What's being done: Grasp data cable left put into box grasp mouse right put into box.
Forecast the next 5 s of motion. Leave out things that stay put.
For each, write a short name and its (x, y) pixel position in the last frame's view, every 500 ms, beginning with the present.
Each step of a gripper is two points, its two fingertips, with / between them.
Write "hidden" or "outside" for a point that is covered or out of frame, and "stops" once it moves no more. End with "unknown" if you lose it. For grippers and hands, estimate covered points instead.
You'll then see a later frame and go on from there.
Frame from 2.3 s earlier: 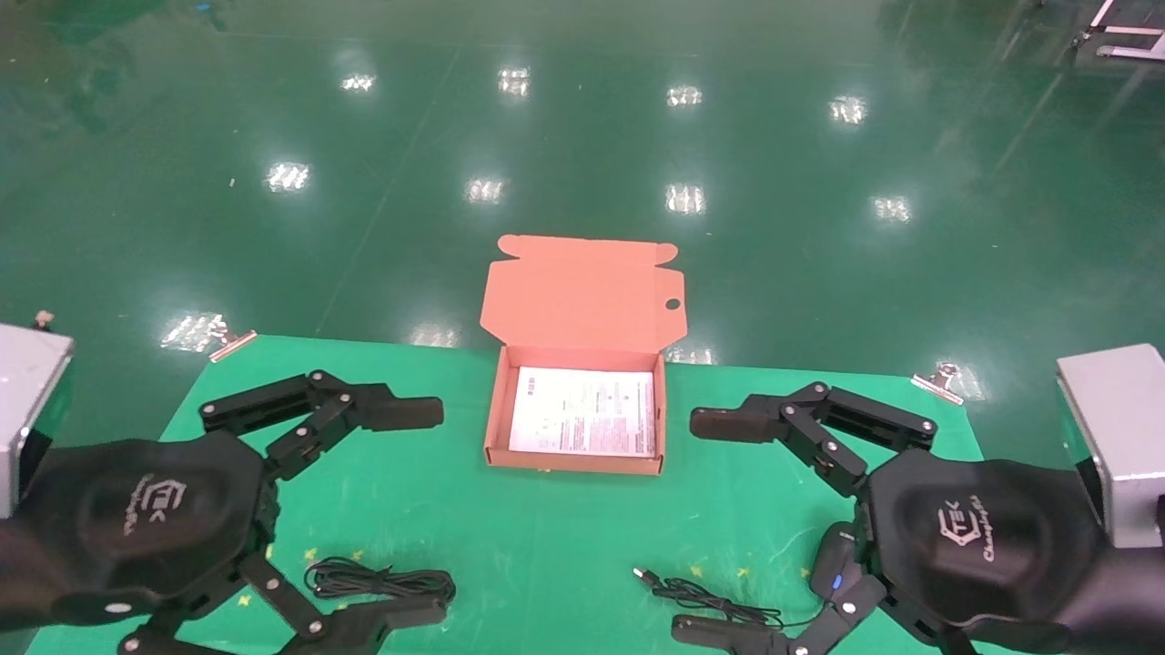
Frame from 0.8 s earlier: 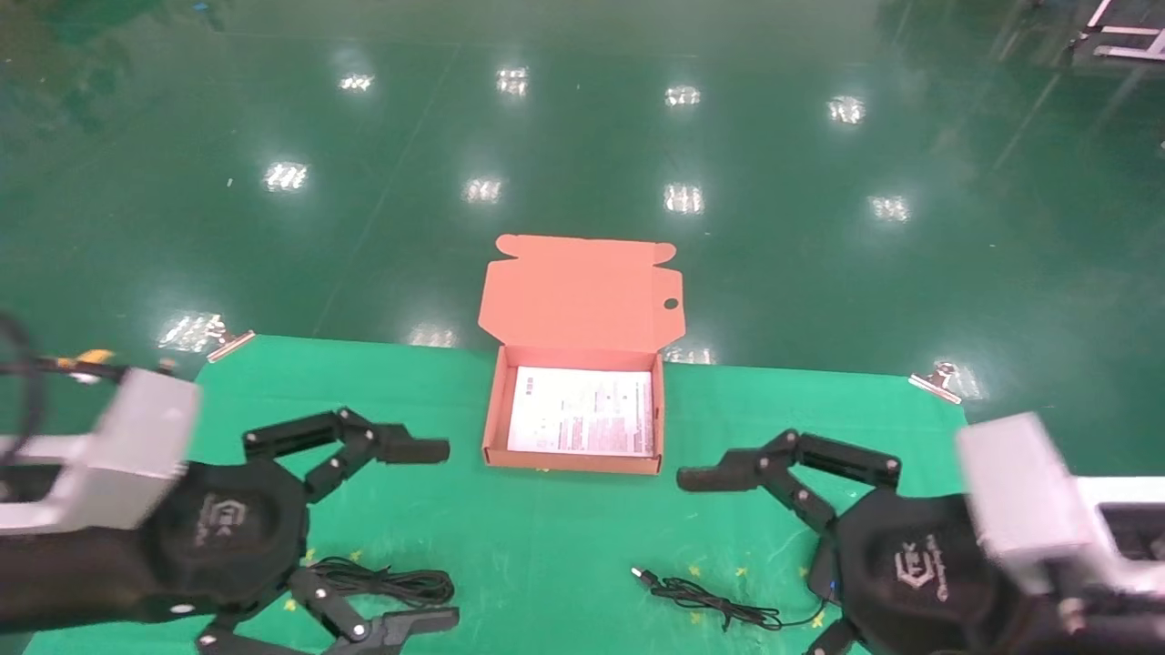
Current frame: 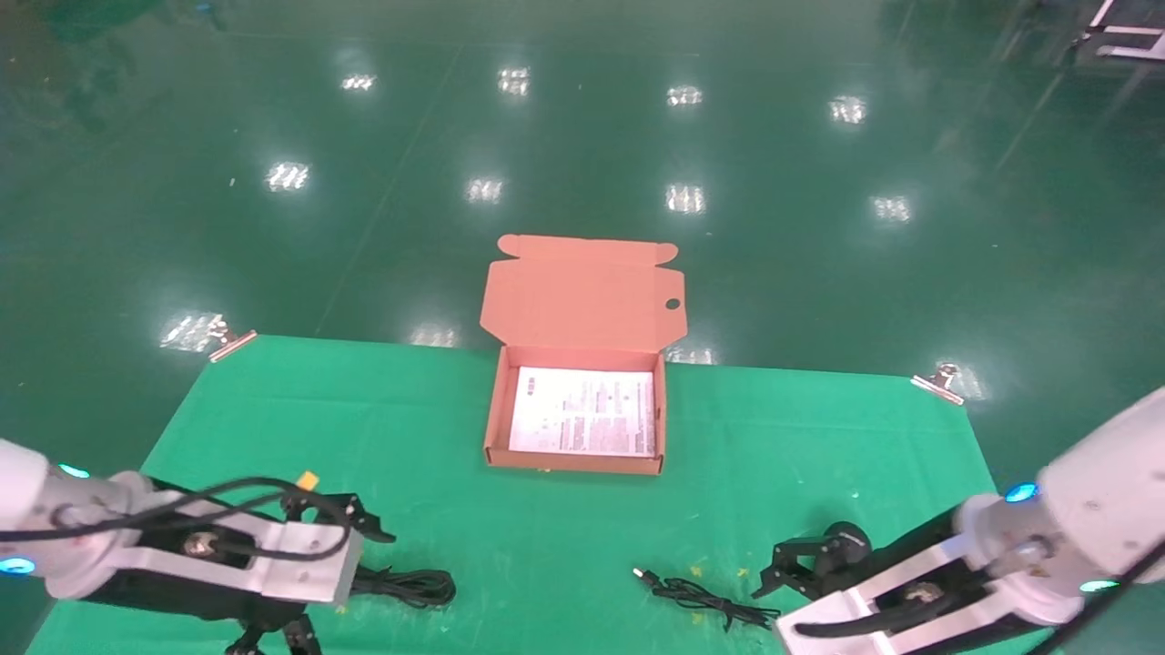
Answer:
black bundled data cable: (379, 582) (379, 582) (379, 582) (379, 582) (379, 582) (379, 582) (382, 582) (388, 582) (380, 518) (412, 371) (430, 233)
black wired mouse: (837, 562) (837, 562) (837, 562) (837, 562) (837, 562) (837, 562) (837, 562) (837, 562) (845, 520) (710, 323) (604, 266)
robot's left gripper: outside/(392, 563) (343, 644)/(365, 560) (364, 645)/(374, 566) (379, 647)/(380, 573) (377, 635)/(378, 563) (379, 630)/(380, 566) (382, 617)/(383, 581) (384, 606)/(384, 593) (385, 530)/(385, 521) (414, 354)/(413, 345) (417, 233)/(415, 224)
robot's right gripper: outside/(762, 618) outside/(781, 594) outside/(769, 590) outside/(755, 589) (757, 652)/(742, 576) (753, 647)/(740, 578) (748, 632)/(741, 596) (745, 618)/(743, 607) (752, 480)/(751, 476) (662, 240)/(663, 236) (574, 153)/(574, 148)

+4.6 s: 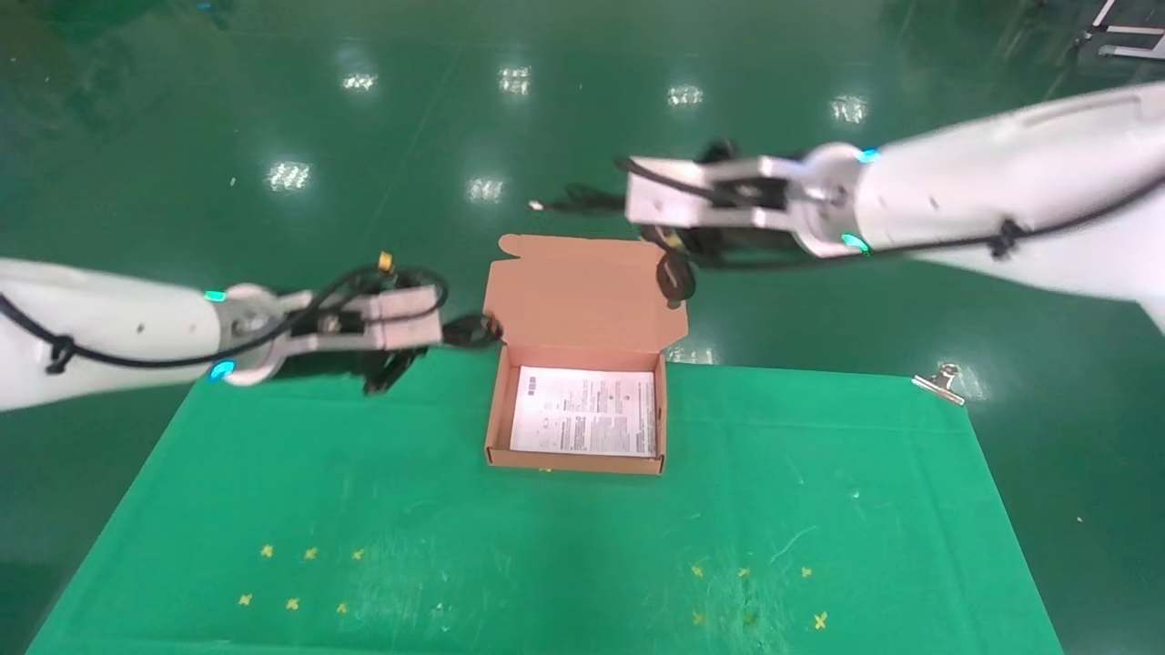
black bundled data cable: (420, 338) (427, 228) (406, 215) (351, 252) (297, 289) (297, 289) (297, 289) (297, 289) (329, 307) (459, 349) (498, 369)
black wired mouse: (675, 277) (604, 263) (600, 263) (577, 322) (553, 380) (545, 405) (537, 429) (553, 435) (568, 437) stops
robot's left gripper: (419, 322)/(418, 312) (414, 225)/(412, 216) (386, 250)/(384, 240) (318, 288)/(316, 279) (289, 299)/(286, 290) (288, 299)/(286, 290) (288, 299)/(286, 290) (289, 300)/(286, 291) (333, 323)/(331, 315) (458, 356)/(457, 348) (561, 395)/(561, 387)
robot's right gripper: (637, 210)/(637, 206) (566, 149)/(566, 144) (551, 179)/(551, 175) (544, 237)/(544, 233) (521, 315)/(521, 311) (506, 353)/(506, 349) (545, 381)/(546, 377) (580, 394)/(581, 390) (597, 398)/(601, 387) (672, 383)/(685, 349) (744, 397)/(767, 338)

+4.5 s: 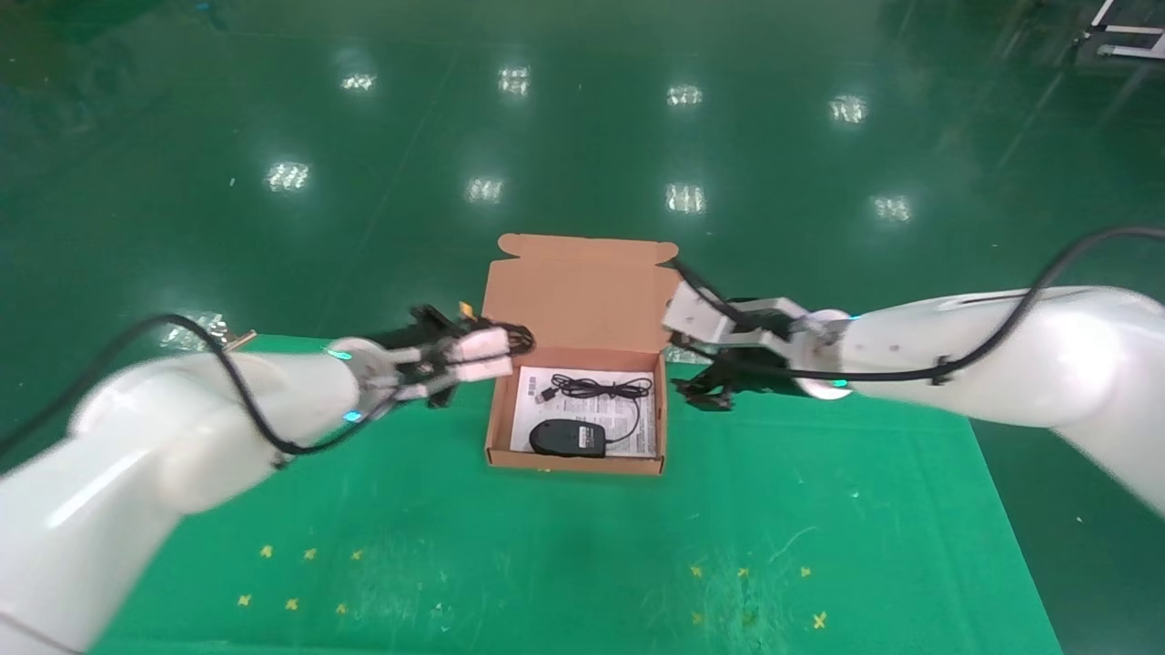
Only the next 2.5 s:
black bundled data cable: (459, 349) (498, 369) (536, 388) (575, 408) stops
robot's left gripper: (458, 356)/(457, 348) (561, 395)/(561, 387) (571, 405)/(570, 396) (564, 370)/(561, 346) (546, 340)/(530, 289) (540, 410)/(512, 348)
robot's right gripper: (672, 383)/(685, 349) (744, 397)/(767, 338) (758, 401)/(785, 335) (757, 348)/(784, 278) (752, 362)/(780, 292) (706, 451)/(735, 382)

